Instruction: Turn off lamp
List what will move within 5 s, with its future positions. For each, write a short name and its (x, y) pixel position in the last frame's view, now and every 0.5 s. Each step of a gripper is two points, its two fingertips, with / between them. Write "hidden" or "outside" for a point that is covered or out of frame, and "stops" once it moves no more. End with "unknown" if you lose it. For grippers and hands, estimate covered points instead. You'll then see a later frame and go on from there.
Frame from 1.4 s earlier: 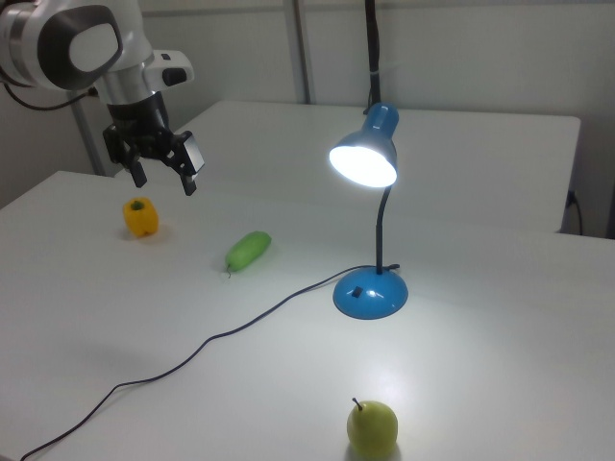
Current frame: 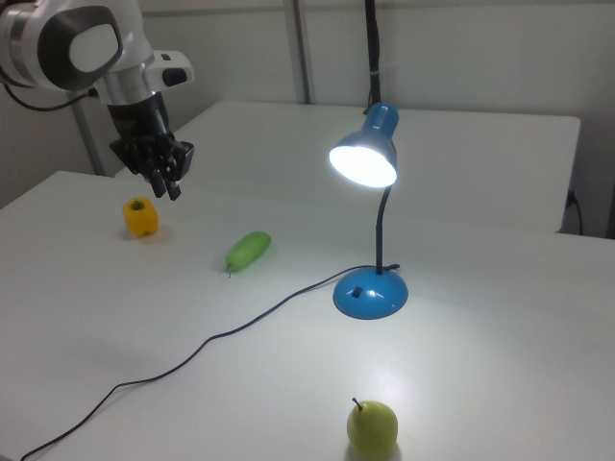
gripper: (177, 197)/(163, 195) (171, 196)/(170, 196) (170, 196)/(169, 196) (168, 203)/(167, 203) (186, 220)/(185, 220) (217, 242)/(217, 242) (247, 260)/(247, 260) (278, 266)/(277, 266) (313, 261)/(313, 261) (337, 266)/(337, 266) (354, 276)/(353, 276)

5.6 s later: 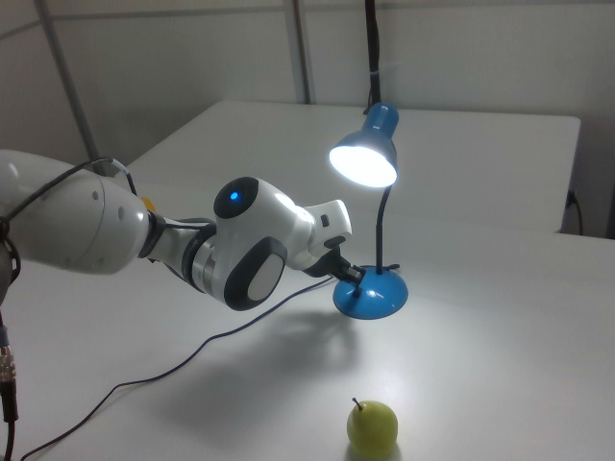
gripper: (358, 282)/(358, 282) (361, 284)/(360, 284) (360, 287)/(360, 287) (360, 288)/(360, 288) (360, 290)/(359, 289) (358, 291)/(358, 291) (327, 306)/(317, 302) (296, 306)/(259, 289) (231, 265)/(195, 247) (176, 211)/(141, 197) (159, 199)/(117, 192)

